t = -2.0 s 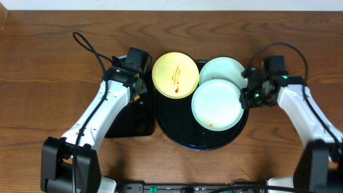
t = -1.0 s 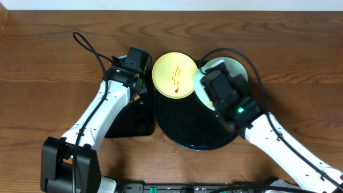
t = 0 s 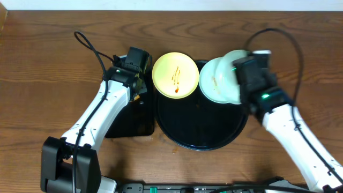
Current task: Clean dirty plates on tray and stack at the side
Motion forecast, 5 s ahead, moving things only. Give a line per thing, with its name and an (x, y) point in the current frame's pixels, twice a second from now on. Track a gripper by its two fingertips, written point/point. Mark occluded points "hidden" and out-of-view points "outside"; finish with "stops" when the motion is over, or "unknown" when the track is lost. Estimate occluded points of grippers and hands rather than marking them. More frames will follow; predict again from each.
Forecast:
pale green plate: (236, 77) (278, 75) (287, 84) (285, 88) (281, 91) stops
light blue plate: (223, 80) (223, 80) (223, 80) (223, 80) (223, 80) (223, 80) (223, 80) (223, 80) (223, 80) (223, 87) (222, 95)
robot's left gripper: (127, 87)/(128, 86) (129, 87)/(131, 86) (129, 91)/(130, 91) (129, 95)/(134, 95) (130, 93)/(131, 93) (120, 86)/(135, 85) (125, 90)/(139, 89) (132, 95)/(133, 94) (128, 95)/(137, 95) stops
robot's right gripper: (264, 76)/(264, 76) (307, 84)/(307, 84) (313, 95)/(313, 95) (297, 88)/(306, 94) (286, 88)/(295, 93) (285, 88)/(294, 93) (276, 86)/(287, 91) (255, 83)/(268, 85) (246, 80)/(257, 80) (243, 81)/(248, 81) (245, 90)/(245, 90)

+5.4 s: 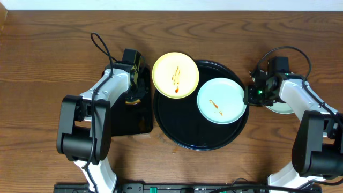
light blue plate: (221, 101) (215, 104) (214, 105) (214, 105) (214, 105) (214, 105) (214, 105) (213, 106) stops
orange and green sponge: (133, 98) (133, 97) (132, 92) (127, 77) (124, 62) (124, 60) (138, 84) (170, 91) (209, 95) (221, 112) (212, 111)
robot's left gripper: (128, 95)/(137, 95) (131, 95)/(135, 95) (131, 90)/(132, 90) (128, 79)/(130, 79) (126, 68)/(127, 68) (124, 67)/(125, 67) (140, 89)/(141, 89) (170, 89)/(171, 89) (210, 102)/(211, 102) (220, 119)/(221, 120) (211, 112)/(212, 112)
robot's right gripper: (244, 100)/(244, 100) (237, 104)/(237, 104) (236, 104)/(236, 104) stops

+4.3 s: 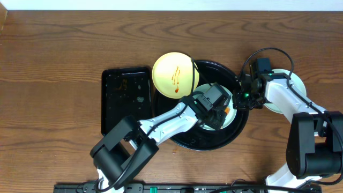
light blue plate: (212, 107) (212, 107) (212, 108) (212, 108) (213, 108) (212, 108) (212, 108) (211, 108) (215, 100) (220, 94) (221, 90)
orange and green sponge: (222, 112) (218, 112) (201, 110) (197, 113) (192, 94) (170, 94) (148, 93) (138, 96) stops
robot's left gripper: (219, 119)/(221, 120) (215, 116)/(216, 116) (202, 108)/(203, 108) (197, 111)/(198, 111) (193, 91)/(195, 91) (161, 91)/(162, 91) (135, 88)/(136, 87) (135, 94)/(136, 94) stops
robot's right gripper: (234, 106)/(234, 106) (235, 106)/(235, 106) (235, 108)/(235, 108) (236, 108)/(236, 108) (236, 108)/(236, 108) (235, 105)/(237, 105) (234, 106)/(235, 106) (231, 106)/(231, 106) (236, 94)/(236, 94) (250, 88)/(250, 88) (237, 81)/(237, 81)

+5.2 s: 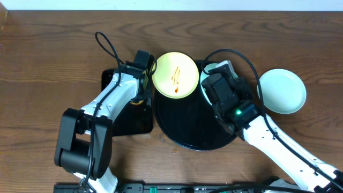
light blue plate: (221, 88) (249, 80) (281, 81) (283, 89) stops
yellow plate: (175, 75) (175, 75) (175, 75) (175, 75) (175, 75) (175, 75) (175, 75) (177, 77) (189, 94) (197, 103) (198, 104)
robot's right gripper: (239, 79)/(239, 79) (271, 77)/(271, 77) (307, 90)/(307, 90) (299, 80)/(312, 87) (231, 72)/(245, 70) (198, 79)/(209, 75) (194, 79)/(203, 77) (197, 81)/(198, 81) (211, 89)/(211, 89) (219, 97)/(219, 97) (221, 96)/(221, 96)

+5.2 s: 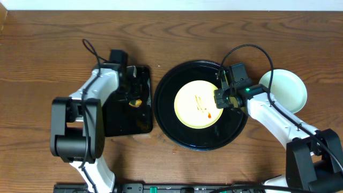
orange and green sponge: (135, 99) (125, 93) (127, 97) (129, 98) (128, 97) (128, 99) (128, 100) (128, 100) (129, 92) (129, 78) (129, 64)
robot's left gripper: (135, 98)/(137, 97) (122, 97)/(127, 96) (127, 100)/(128, 99) (124, 100)/(133, 99) (127, 91)/(128, 91) (122, 94)/(133, 94) (119, 92)/(135, 92) (127, 100)/(131, 99) (127, 95)/(128, 95) (122, 80)/(123, 80) (128, 70)/(129, 70)

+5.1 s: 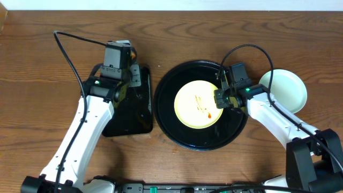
orange and green sponge: (129, 61) (130, 65) (130, 66) (138, 93) (138, 95) (139, 96) (141, 100) (144, 100) (152, 98) (180, 103) (207, 108)
robot's left gripper: (128, 69)/(129, 69) (128, 68)/(129, 68) (127, 71)/(128, 71) (135, 90)/(136, 90) (137, 92)/(138, 92) (137, 92)/(139, 92) (138, 93)/(139, 93) (143, 100)/(144, 99) (151, 86)/(152, 85) (193, 96)/(194, 96) (206, 104)/(207, 104)

